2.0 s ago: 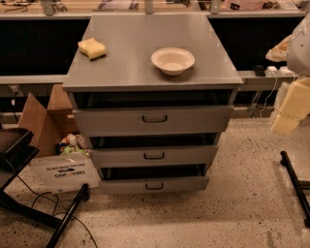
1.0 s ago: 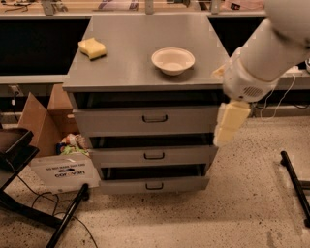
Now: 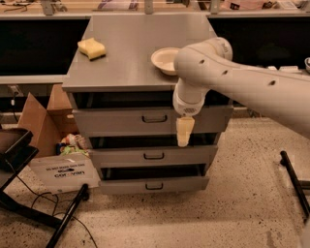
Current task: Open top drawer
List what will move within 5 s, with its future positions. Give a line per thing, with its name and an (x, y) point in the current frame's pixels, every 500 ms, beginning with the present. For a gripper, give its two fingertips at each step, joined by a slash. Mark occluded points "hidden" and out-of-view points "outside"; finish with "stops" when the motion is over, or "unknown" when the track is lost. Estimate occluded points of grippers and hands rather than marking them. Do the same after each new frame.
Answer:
grey top drawer with black handle: (153, 114) (153, 114) (153, 114) (154, 118) (155, 124) (155, 123) (155, 126) (155, 129) (155, 130) stops
robot gripper with yellow fingers: (183, 146)/(176, 97) (182, 142)/(178, 103) (183, 136)/(180, 109) (193, 132)/(192, 125) (196, 138)/(195, 133) (195, 136)/(194, 132) (197, 142)/(196, 137) (200, 147)/(198, 142) (201, 150)/(199, 144) (201, 151)/(200, 145) (201, 153)/(200, 147)

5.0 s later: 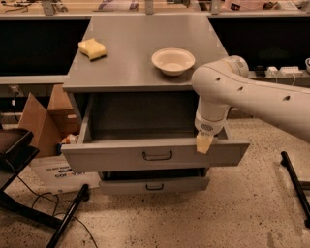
grey top drawer with black handle: (155, 132) (155, 132) (155, 132) (156, 132) (156, 139) (156, 147) (156, 148) (156, 151) (157, 154) (157, 156) (157, 158)
robot gripper with yellow fingers: (201, 153)/(200, 147) (199, 161)/(199, 132) (197, 166)/(198, 124) (204, 183)/(203, 142) (210, 188)/(208, 164) (214, 188)/(211, 181) (214, 189)/(212, 183) (218, 195)/(216, 189) (219, 200)/(217, 194) (221, 204)/(218, 198) (223, 208)/(220, 202)

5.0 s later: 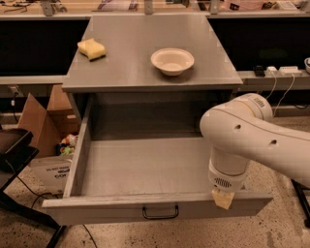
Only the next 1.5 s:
robot gripper with yellow fingers: (223, 208)/(220, 202) (223, 208)/(220, 202) (222, 209)/(220, 202) (215, 225)/(216, 189)

